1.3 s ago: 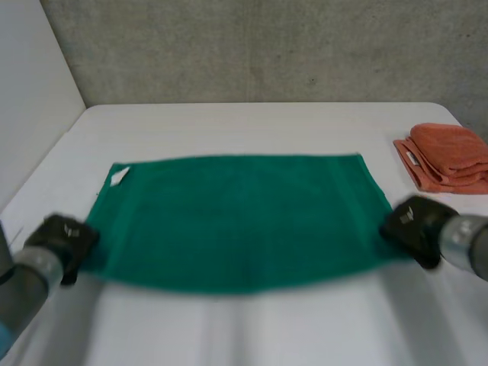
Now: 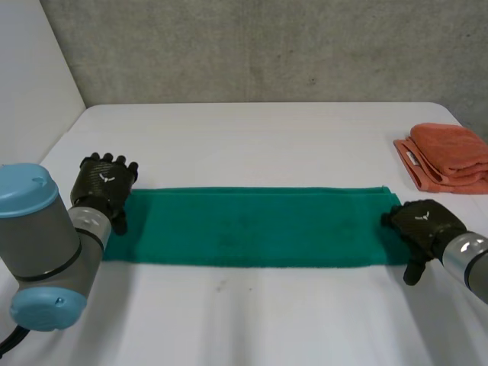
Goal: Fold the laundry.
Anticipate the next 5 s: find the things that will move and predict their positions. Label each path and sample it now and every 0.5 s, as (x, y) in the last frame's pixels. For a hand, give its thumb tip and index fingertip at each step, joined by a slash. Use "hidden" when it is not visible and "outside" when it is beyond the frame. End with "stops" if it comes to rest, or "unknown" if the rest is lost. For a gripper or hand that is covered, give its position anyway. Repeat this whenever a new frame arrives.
green towel: (255, 226) (249, 231) (243, 236) (236, 241) (225, 247) (214, 252) stops
left robot hand: (121, 231)/(133, 165) (121, 231)/(133, 164) (121, 232)/(133, 164) (121, 229)/(132, 160) (121, 218)/(127, 145) (122, 206)/(122, 130) (181, 268)/(191, 195) (184, 287)/(191, 219) (187, 206)/(206, 119) (208, 191)/(236, 103) (212, 195)/(240, 109)
right robot hand: (410, 281)/(384, 220) (335, 263)/(313, 216) (260, 244)/(242, 211) (196, 235)/(181, 213) (179, 265)/(159, 242) (162, 296)/(136, 270) (255, 259)/(227, 198) (264, 267)/(237, 209) (289, 248)/(266, 179) (277, 279)/(250, 210) (250, 306)/(220, 242)

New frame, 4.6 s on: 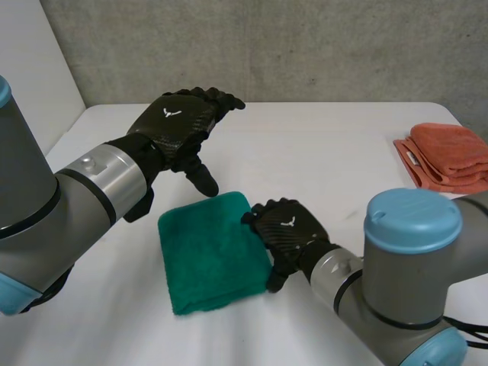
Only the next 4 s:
green towel: (216, 253) (216, 253) (216, 252) (215, 241) (245, 205) (348, 135) (443, 126) (449, 142) (450, 143)
left robot hand: (213, 192)/(242, 105) (211, 196)/(239, 110) (211, 198)/(239, 113) (210, 198)/(237, 113) (205, 196)/(230, 112) (198, 194)/(220, 110) (197, 198)/(218, 118) (198, 201)/(219, 121) (198, 197)/(219, 115)
right robot hand: (272, 288)/(244, 220) (245, 310)/(214, 247) (239, 307)/(204, 249) (230, 280)/(204, 237) (251, 231)/(231, 199) (355, 150)/(335, 122) (466, 143)/(447, 115) (474, 170)/(446, 131) outside

